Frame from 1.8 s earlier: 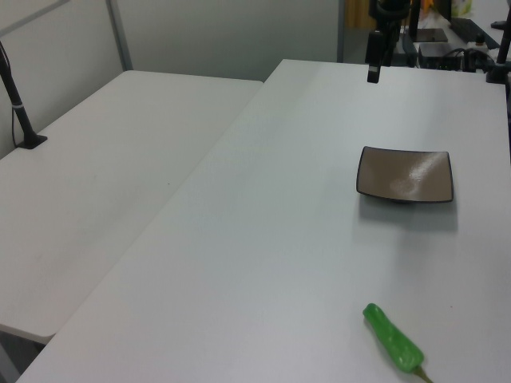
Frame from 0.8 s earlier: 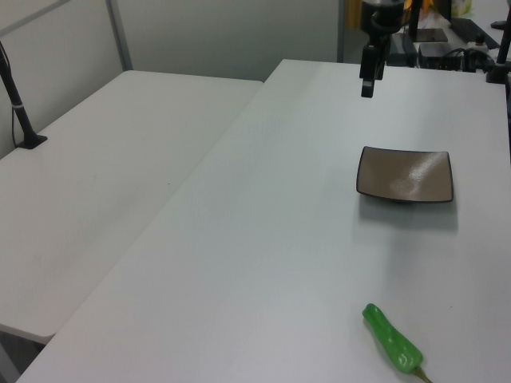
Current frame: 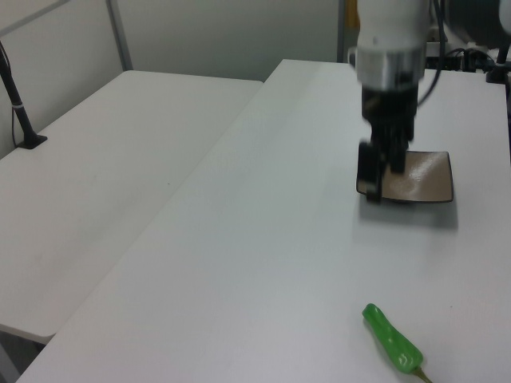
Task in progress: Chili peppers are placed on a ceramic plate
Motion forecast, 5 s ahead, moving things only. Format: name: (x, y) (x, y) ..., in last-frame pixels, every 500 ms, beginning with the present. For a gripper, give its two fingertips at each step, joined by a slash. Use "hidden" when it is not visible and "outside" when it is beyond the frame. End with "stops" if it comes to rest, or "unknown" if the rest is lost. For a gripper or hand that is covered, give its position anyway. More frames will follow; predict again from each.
green chili pepper: (395, 342) (395, 342) (395, 342) (395, 342) (395, 342) (401, 340) (404, 339) (400, 332) (386, 303) (361, 241) (369, 180)
gripper: (396, 172)/(374, 198) (384, 250)/(356, 280) (386, 284)/(359, 317) (394, 305)/(366, 339) (401, 310)/(375, 344) (397, 321)/(379, 345) (393, 328)/(383, 341) (391, 327)/(382, 339) (375, 296)/(366, 307) (350, 234)/(342, 243) (351, 164)/(345, 171)

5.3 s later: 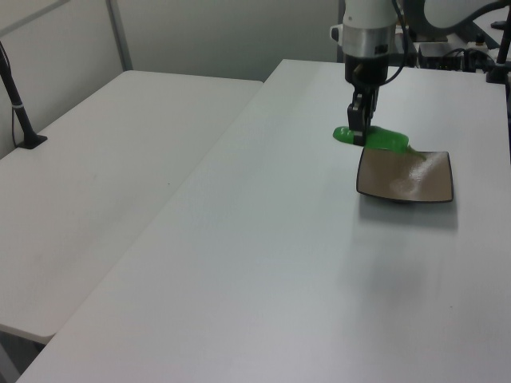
green chili pepper: (374, 139) (379, 123) (397, 141) (407, 155) (405, 161) (404, 164) (405, 170) (405, 174) stops
gripper: (363, 138)/(359, 145) (368, 121)/(364, 128) (387, 142)/(384, 149) (400, 157)/(396, 164) (397, 160)/(392, 166) (395, 161)/(390, 168) (397, 168)/(391, 174) (398, 170)/(392, 176) (403, 163)/(386, 179) (400, 159)/(383, 175) (387, 94)/(368, 108)

